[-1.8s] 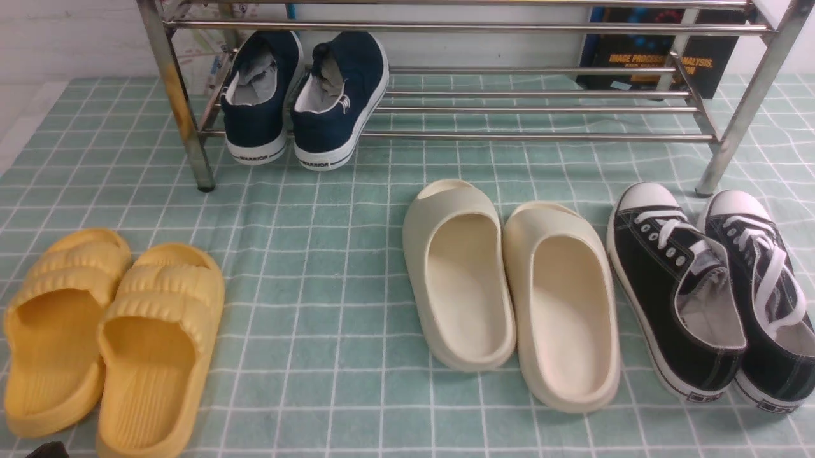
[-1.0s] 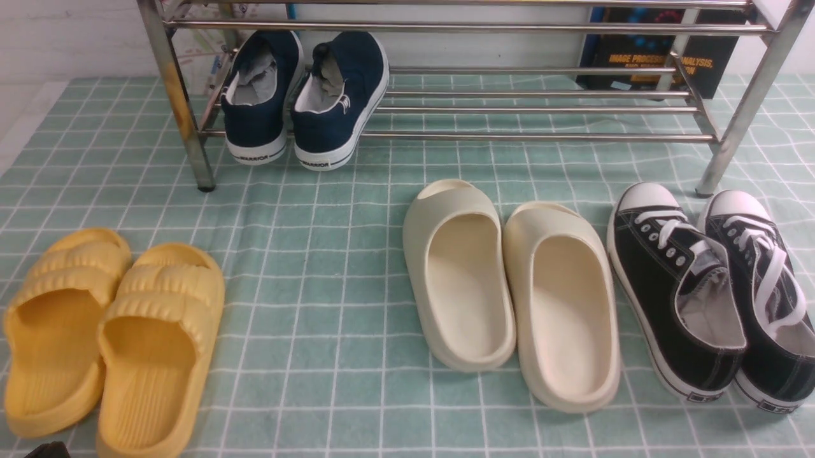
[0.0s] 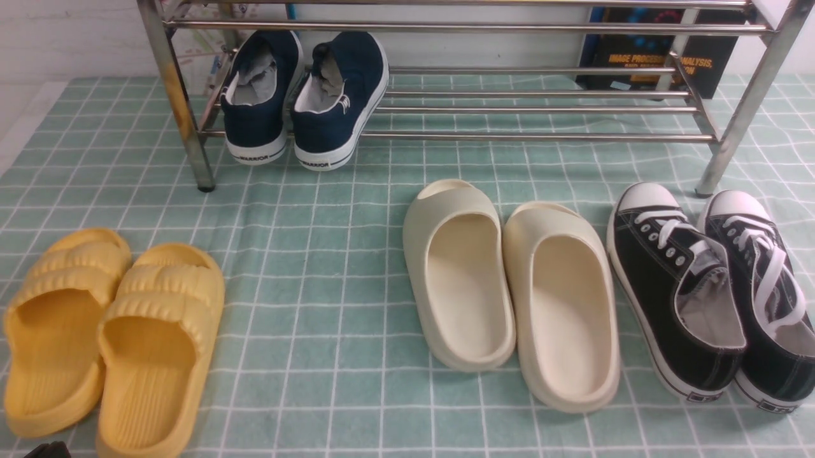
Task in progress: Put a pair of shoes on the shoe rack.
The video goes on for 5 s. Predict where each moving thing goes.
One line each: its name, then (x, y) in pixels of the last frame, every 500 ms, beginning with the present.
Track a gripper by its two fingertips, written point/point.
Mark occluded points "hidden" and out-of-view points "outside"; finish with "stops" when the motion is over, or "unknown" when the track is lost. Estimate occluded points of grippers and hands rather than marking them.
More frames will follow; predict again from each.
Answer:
black canvas sneaker: (675, 291) (675, 291) (675, 291) (680, 285) (683, 237) (657, 180) (613, 133) (588, 106) (579, 105) (572, 104) (572, 104)
robot's right gripper: outside (793, 277)/(793, 276) (675, 333)/(721, 313) (668, 349)/(680, 344) (695, 282)/(698, 281) (647, 216)/(650, 216) (593, 171)/(595, 170) (573, 144)/(575, 143) (564, 137)/(570, 135) (557, 130)/(598, 118) (598, 121)/(626, 111)

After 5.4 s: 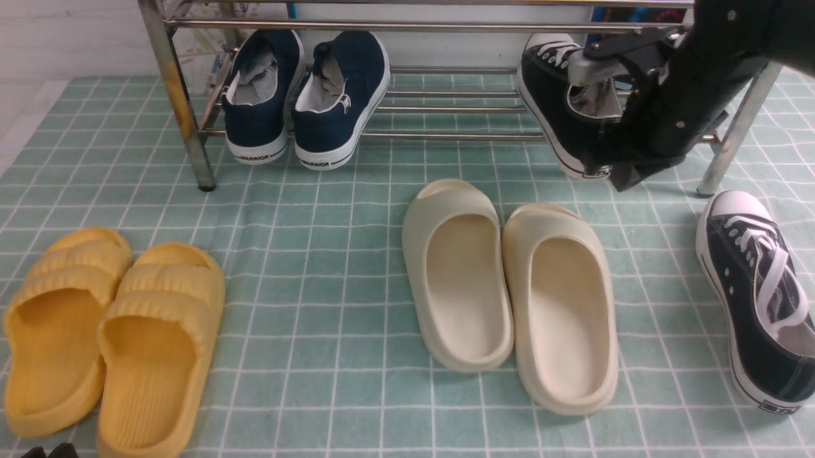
black canvas sneaker: (759, 302) (759, 302) (759, 302) (759, 302) (759, 302) (759, 302) (759, 302) (759, 302) (749, 262) (739, 223) (698, 172)
robot's right gripper: (616, 183)/(617, 182) (583, 163)/(583, 163) (586, 156)/(586, 156) (597, 169)/(598, 169) (579, 153)/(580, 153) (642, 131)/(667, 123) (723, 300)/(779, 286) (742, 333)/(791, 324) (734, 331)/(737, 331) (745, 257)/(747, 257) (695, 194)/(697, 193)

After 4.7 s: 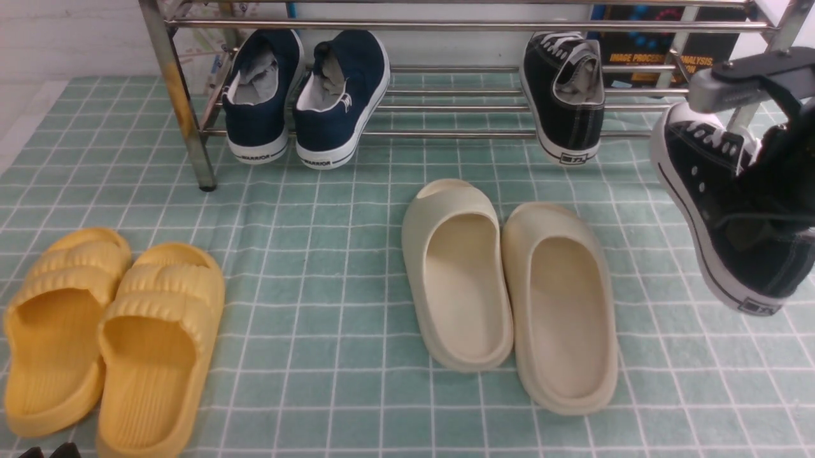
black canvas sneaker: (735, 207) (680, 150) (659, 109) (652, 101) (645, 95) (644, 95) stops
robot's right gripper: (733, 234)/(735, 233) (674, 172)/(676, 171) (648, 132)/(650, 131) (645, 122)/(647, 122) (632, 116)/(635, 115) (627, 117)/(665, 103) (653, 160)/(674, 153) (646, 163)/(647, 163) (645, 155)/(656, 152) (657, 98)/(698, 91) (732, 118)/(733, 118)

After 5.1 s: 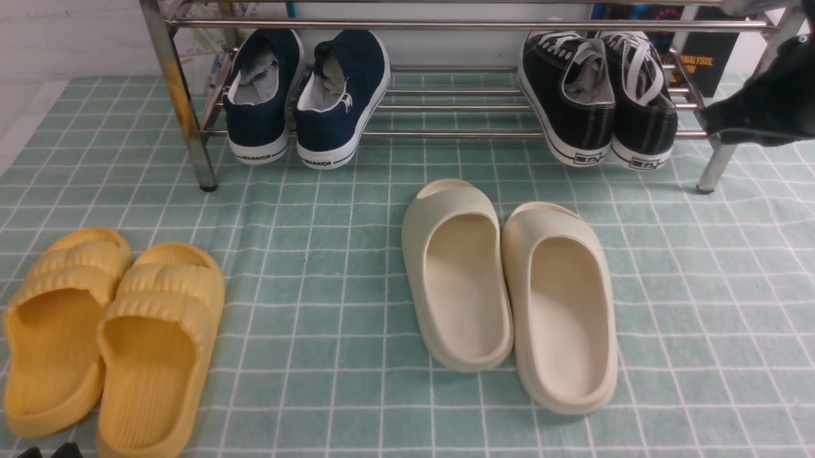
robot's right gripper: (719, 128)/(719, 128) (662, 158)/(662, 158) (654, 152)/(654, 151) (665, 125)/(666, 125) (798, 75)/(799, 75) outside outside outside outside outside outside

